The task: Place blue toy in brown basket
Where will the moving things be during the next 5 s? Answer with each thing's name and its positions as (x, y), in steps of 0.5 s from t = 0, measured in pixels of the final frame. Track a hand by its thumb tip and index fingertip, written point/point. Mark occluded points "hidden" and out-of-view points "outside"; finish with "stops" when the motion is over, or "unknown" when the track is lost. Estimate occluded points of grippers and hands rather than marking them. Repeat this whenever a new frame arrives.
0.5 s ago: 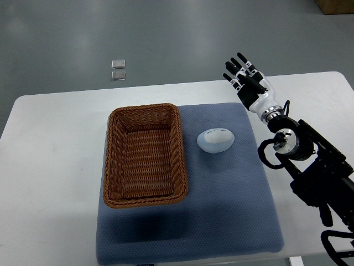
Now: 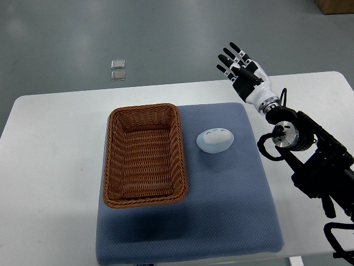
light blue plush toy: (215, 141) (215, 141) (215, 141) (215, 141) (216, 143) (222, 127) (194, 124) (158, 125) (145, 133) (148, 144) (146, 151)
black and white robot hand: (221, 58)/(231, 44) (219, 92)/(215, 75) (216, 126)/(199, 106) (221, 145)/(200, 123) (224, 150)/(206, 132) (225, 130)/(213, 114) (196, 126)/(186, 109) (160, 128)/(149, 110) (147, 135)/(137, 118) (149, 147)/(141, 131) (150, 156)/(140, 136)

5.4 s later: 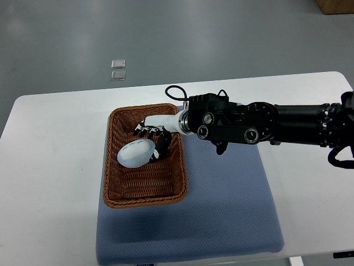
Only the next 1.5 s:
black and white robot hand: (152, 161)/(135, 134) (172, 85)/(170, 62) (198, 45)/(206, 28) (220, 57)/(229, 44)

